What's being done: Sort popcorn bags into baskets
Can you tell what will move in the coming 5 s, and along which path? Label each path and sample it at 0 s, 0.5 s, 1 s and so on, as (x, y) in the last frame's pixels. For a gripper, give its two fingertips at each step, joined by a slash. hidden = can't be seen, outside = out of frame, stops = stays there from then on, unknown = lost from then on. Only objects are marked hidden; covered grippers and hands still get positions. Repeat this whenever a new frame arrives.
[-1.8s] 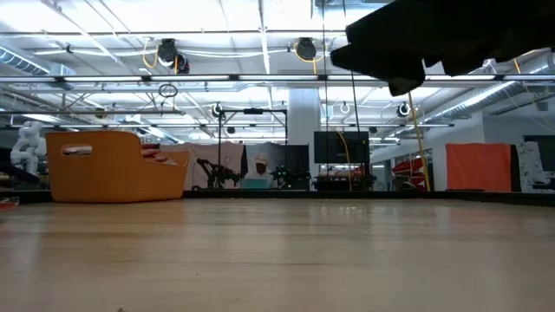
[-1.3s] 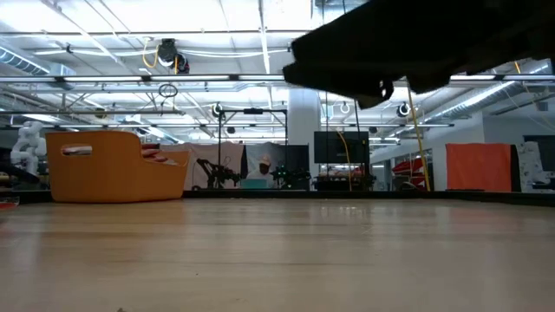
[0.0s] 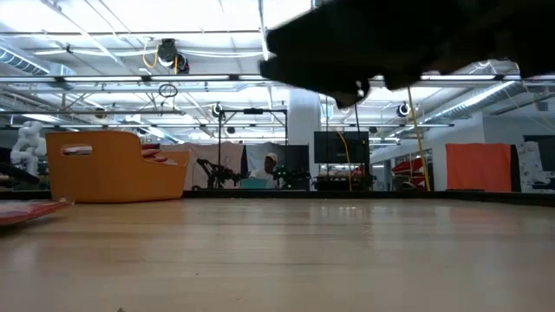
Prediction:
red popcorn bag: (13, 211) (15, 211) (17, 211) (23, 213) (36, 214) (62, 176) (116, 130) (187, 94) (257, 59) (319, 23) (352, 2)
robot's left gripper: outside outside outside outside outside outside (36, 35)/(35, 35) outside outside outside outside
robot's right gripper: (272, 53)/(266, 77) (98, 80)/(118, 87) (38, 156)/(69, 150) (66, 176)/(93, 172) (81, 197)/(106, 191) (182, 103)/(189, 95) (287, 35)/(275, 29) (265, 12)/outside (263, 10)/(263, 7) (292, 7)/(292, 2) outside

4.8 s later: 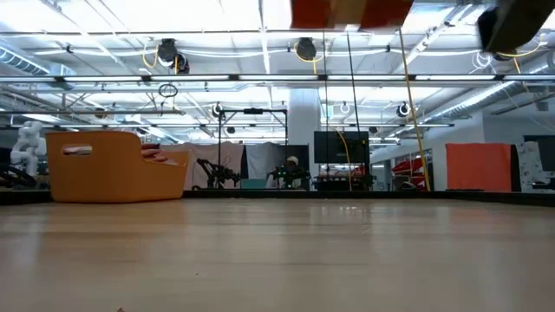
red popcorn bag: (352, 2) hidden hidden hidden hidden hidden hidden hidden hidden hidden (194, 14)
robot's left gripper: outside outside outside outside (259, 12)/outside (291, 6)/outside outside outside outside outside (197, 28)/(199, 23)

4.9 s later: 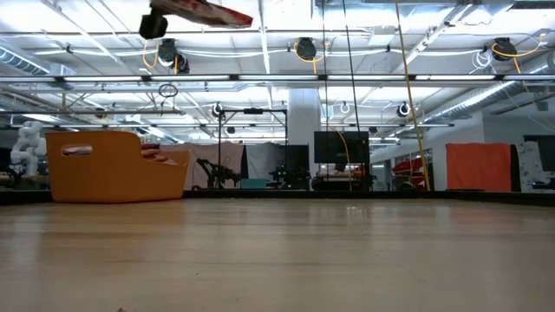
red popcorn bag: (201, 10) (166, 33) (141, 70) (123, 99) (119, 109) (116, 117) (114, 120) (127, 141) stops
robot's left gripper: (210, 18)/(212, 13) (178, 24)/(179, 20) (150, 64)/(152, 61) (128, 93)/(131, 91) (127, 106)/(130, 105) (127, 111)/(129, 110) (124, 114)/(127, 113) (119, 115)/(130, 113) (142, 110)/(152, 107) (164, 118)/(177, 117) (165, 142)/(168, 143)
robot's right gripper: outside (365, 4)/outside (356, 66)/(357, 53) (344, 66)/(344, 58) (344, 66)/(344, 58) (344, 66)/(344, 58) (344, 66)/(344, 58) (344, 66)/(344, 58) (342, 67)/(342, 59) (333, 73)/(336, 67) (333, 73)/(336, 67)

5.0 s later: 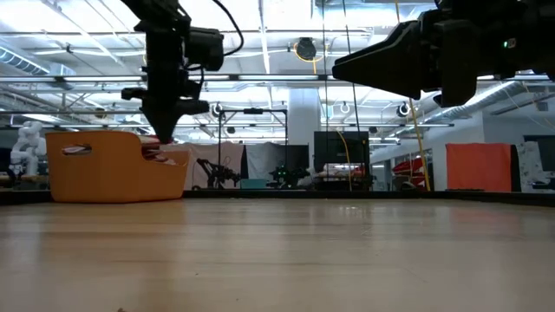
red popcorn bag: (126, 141) (112, 139) stops
robot's left gripper: (165, 142)/(168, 143) (144, 138)/(145, 138) (203, 80)/(203, 80) (223, 55)/(223, 54) (214, 69)/(215, 69) (212, 71)/(212, 71) (170, 66)/(170, 65) (155, 71)/(154, 71) (145, 54)/(144, 53) (135, 62)/(134, 61) (135, 66)/(134, 65)
robot's right gripper: (333, 73)/(336, 67) (333, 73)/(336, 67) (334, 60)/(337, 55) (361, 49)/(360, 49) (388, 88)/(388, 88) (406, 94)/(406, 94) (412, 99)/(412, 99) (418, 94)/(418, 94) (421, 95)/(421, 95) (435, 77)/(435, 77) (446, 81)/(446, 81)

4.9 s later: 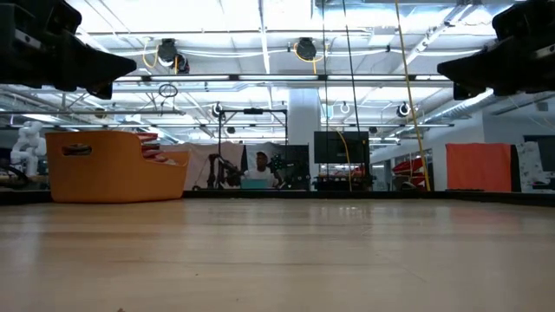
robot's left gripper: (135, 66)/(134, 65) (135, 71)/(134, 71) (134, 72)/(134, 72) (134, 74)/(134, 74) (139, 75)/(138, 75) (127, 80)/(126, 79) (122, 68)/(121, 68) (123, 58)/(122, 57) (123, 75)/(122, 75) stops

